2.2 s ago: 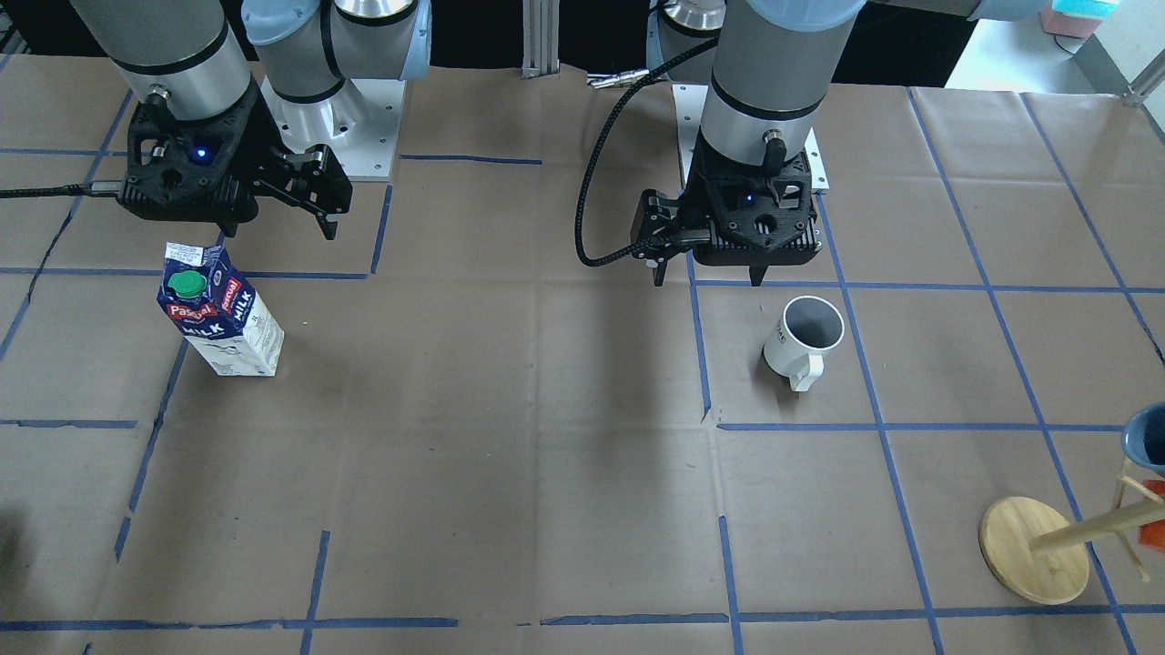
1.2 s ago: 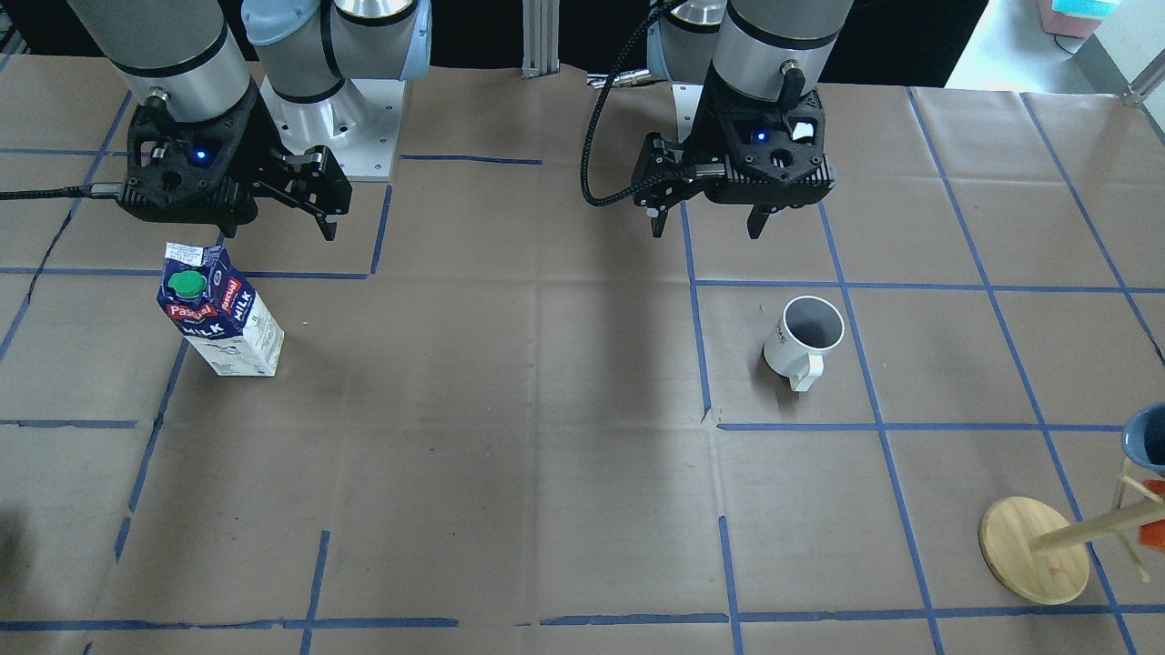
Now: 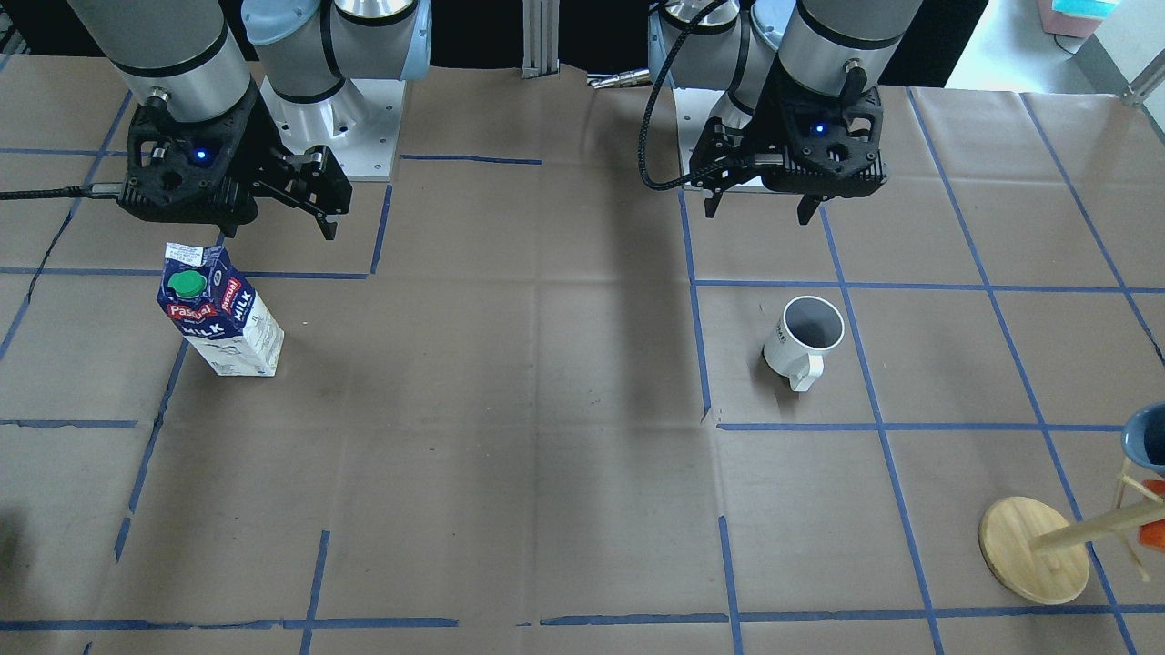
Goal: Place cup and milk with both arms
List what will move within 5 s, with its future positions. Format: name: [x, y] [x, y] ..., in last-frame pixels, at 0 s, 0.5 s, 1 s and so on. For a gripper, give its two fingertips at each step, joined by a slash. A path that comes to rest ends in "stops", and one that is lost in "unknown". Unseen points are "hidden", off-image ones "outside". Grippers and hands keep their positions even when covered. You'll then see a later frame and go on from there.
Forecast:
white mug: [803, 340] [803, 340] [803, 340] [803, 340] [803, 340] [803, 340] [804, 340] [805, 339] [793, 348] [738, 385] [683, 423]
robot's left gripper: [799, 221]/[716, 215] [853, 232]/[778, 227] [863, 277]/[793, 272] [879, 301]/[811, 293] [873, 319]/[808, 311] [870, 337]/[807, 328] [869, 332]/[811, 325] [849, 328]/[822, 326] [840, 329]/[837, 329] [831, 347]/[828, 347] [750, 393]/[747, 393]

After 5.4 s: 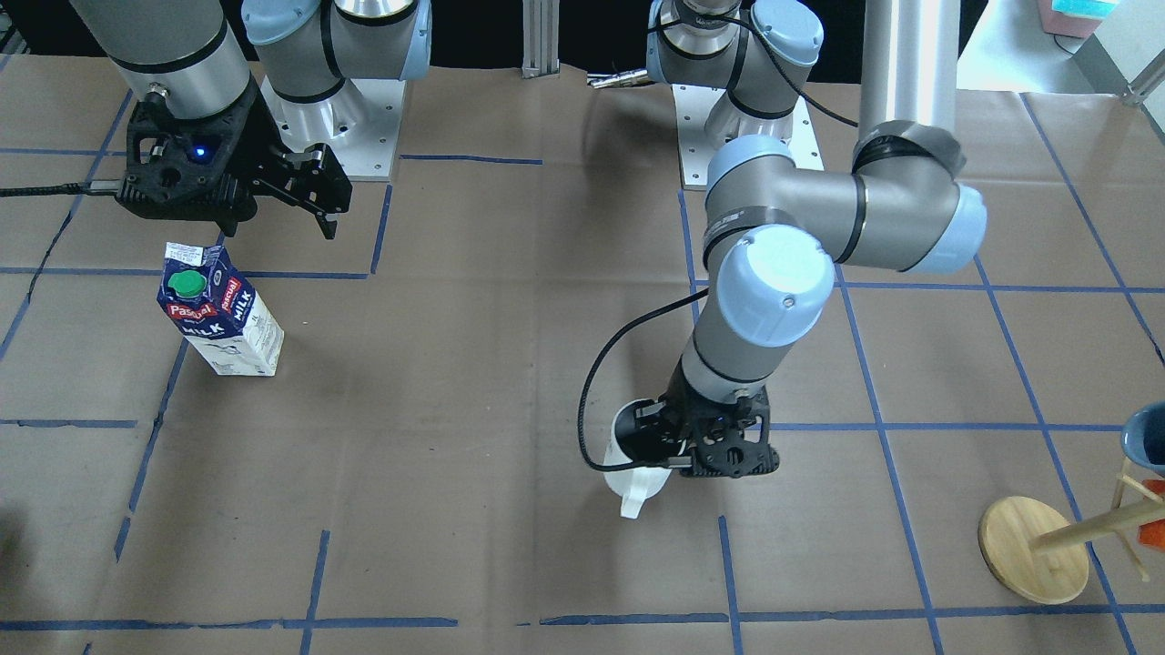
white mug: [639, 453] [597, 491] [570, 516] stops
robot's left gripper: [663, 453]/[660, 453] [616, 494]/[613, 494] [606, 502]/[603, 502] [609, 499]/[606, 499] [609, 498]/[606, 498] [627, 494]/[590, 499] [663, 440]/[585, 448] [713, 301]/[625, 298] [764, 207]/[680, 205] [812, 193]/[733, 190] [823, 190]/[744, 188]
robot's right gripper: [328, 233]/[238, 230] [329, 233]/[238, 230] [329, 233]/[238, 230] [329, 233]/[239, 230] [330, 233]/[240, 230] [325, 235]/[234, 233] [252, 231]/[159, 235] [179, 227]/[89, 233] [194, 247]/[111, 249] [216, 269]/[138, 267] [232, 284]/[157, 282]

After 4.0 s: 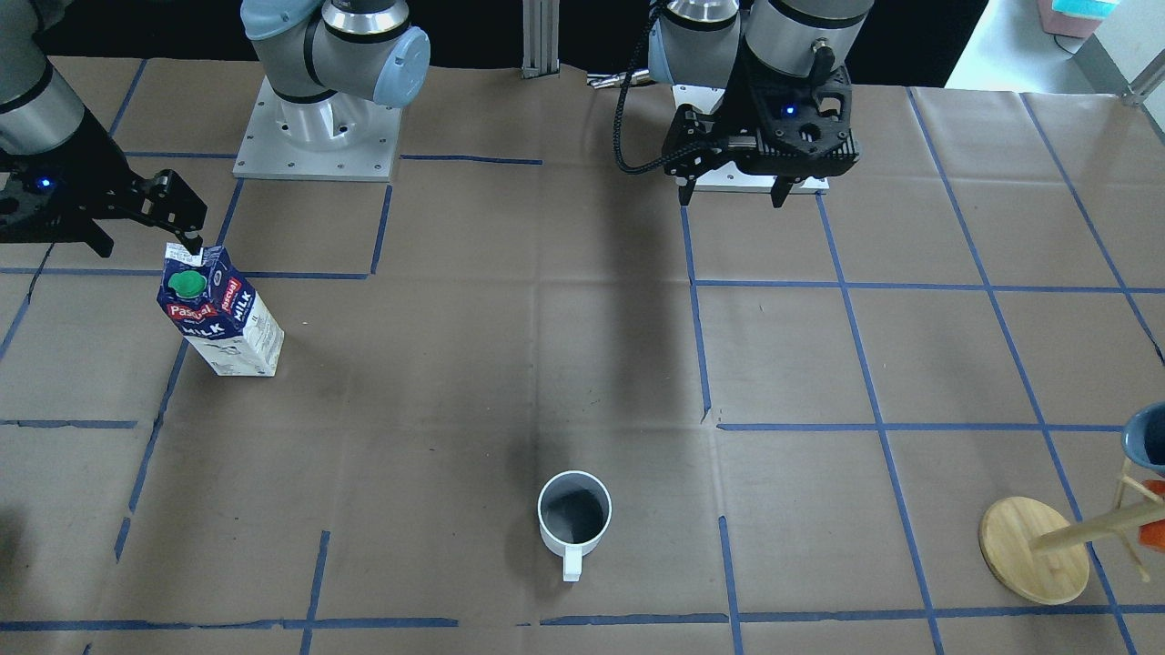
blue and white milk carton: [220, 313] [220, 313] [220, 313] [220, 313] [221, 316] [238, 341] [255, 366] [327, 410] [462, 471] [474, 479] [486, 487]
robot's left gripper: [766, 207]/[682, 204] [812, 193]/[734, 189] [824, 190]/[745, 188] stops
robot's right gripper: [195, 248]/[112, 249] [217, 270]/[139, 268] [232, 285]/[158, 283] [237, 290]/[169, 288] [224, 290]/[175, 288] [192, 279]/[141, 277] [192, 280]/[134, 279] [350, 390]/[291, 391] [489, 448]/[435, 450] [508, 472]/[456, 472] [514, 484]/[442, 483]

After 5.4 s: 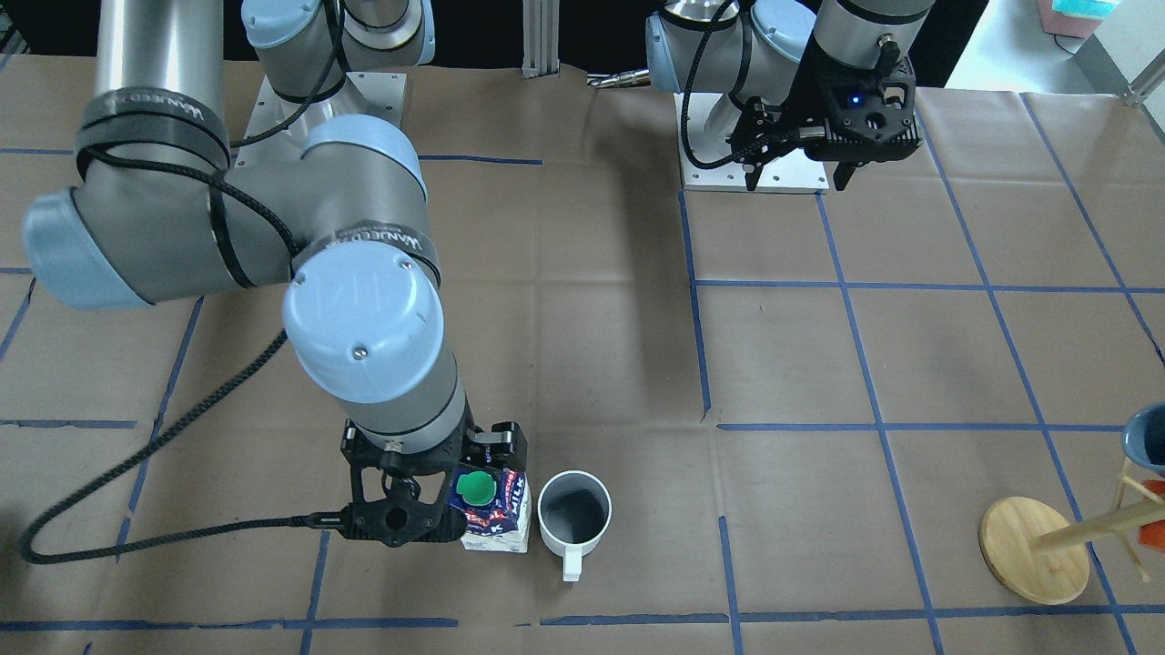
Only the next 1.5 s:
robot's right gripper: [493, 469]/[405, 466] [403, 352]/[306, 354] [325, 234]/[231, 235] [331, 220]/[243, 216]

